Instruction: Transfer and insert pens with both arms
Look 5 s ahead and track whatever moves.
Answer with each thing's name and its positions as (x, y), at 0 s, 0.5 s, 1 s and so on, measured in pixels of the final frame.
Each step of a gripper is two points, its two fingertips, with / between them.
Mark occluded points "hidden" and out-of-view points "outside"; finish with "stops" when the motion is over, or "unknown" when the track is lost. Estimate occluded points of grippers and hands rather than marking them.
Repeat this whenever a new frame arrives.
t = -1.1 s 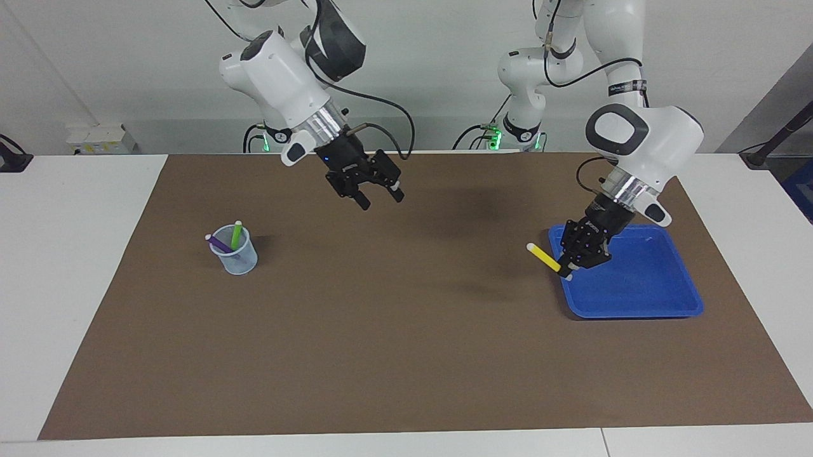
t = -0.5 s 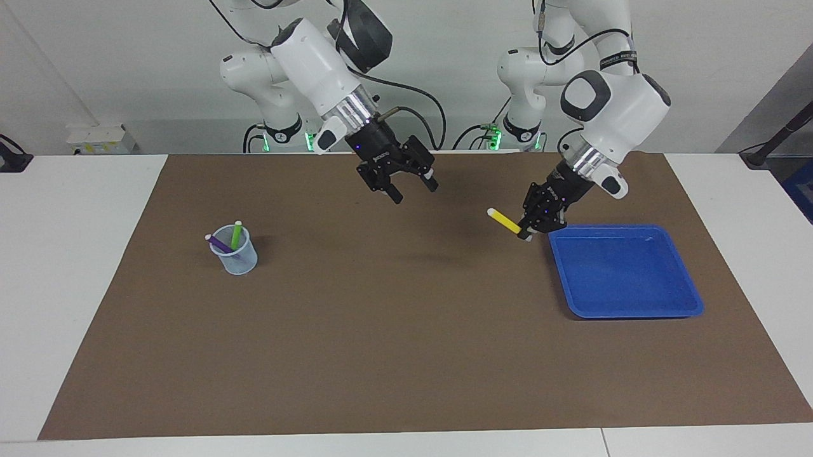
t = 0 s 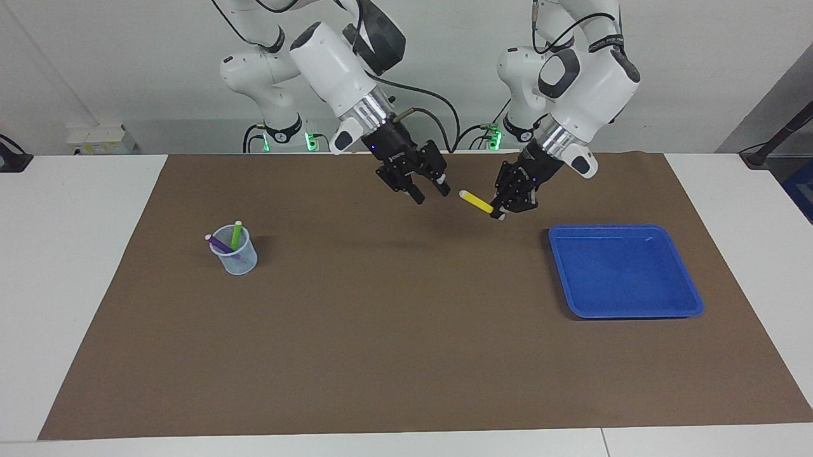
yellow pen: (481, 204) (473, 201) (473, 201) (473, 199) (474, 198) (474, 197) (475, 197) (475, 197) (475, 197) (455, 205) (385, 215)
robot's left gripper: (495, 218)/(492, 213) (485, 213)/(483, 208) (486, 212)/(484, 207) (486, 212)/(484, 207) (486, 210)/(484, 205) (487, 209)/(484, 204) (487, 209)/(484, 204) (487, 208)/(485, 203) (487, 208)/(485, 203) (502, 209)/(486, 184) (507, 209)/(499, 185)
robot's right gripper: (422, 202)/(446, 194) (453, 186)/(477, 176) (453, 195)/(470, 189) (455, 201)/(469, 196) (454, 200)/(471, 194) (457, 199)/(470, 195) (460, 199)/(468, 196) (462, 198)/(468, 196) (461, 198)/(468, 196) (454, 203)/(461, 201) (375, 224)/(382, 222)

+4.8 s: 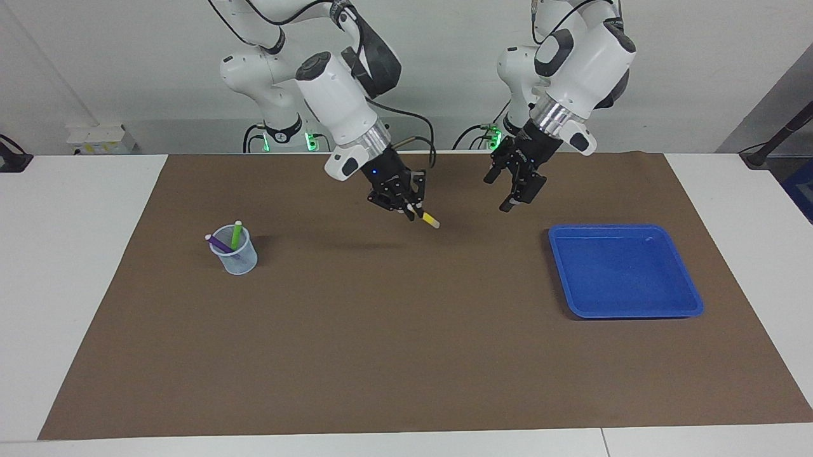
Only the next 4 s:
yellow pen: (424, 216) (328, 214) (255, 220) (233, 235) (234, 246) stops
robot's left gripper: (504, 210)/(489, 184) (518, 196)/(532, 181) (549, 187)/(581, 185) (579, 185)/(615, 186) (598, 184)/(635, 183) (602, 191)/(639, 190) (611, 189)/(652, 189) (621, 188)/(665, 188) (612, 189)/(655, 187)
robot's right gripper: (414, 219)/(421, 217) (320, 222)/(328, 220) (244, 225)/(251, 221) (228, 235)/(235, 231) (231, 241)/(247, 234) (213, 209)/(253, 192) (200, 176)/(246, 162) (201, 189)/(247, 177) (195, 188)/(242, 178)

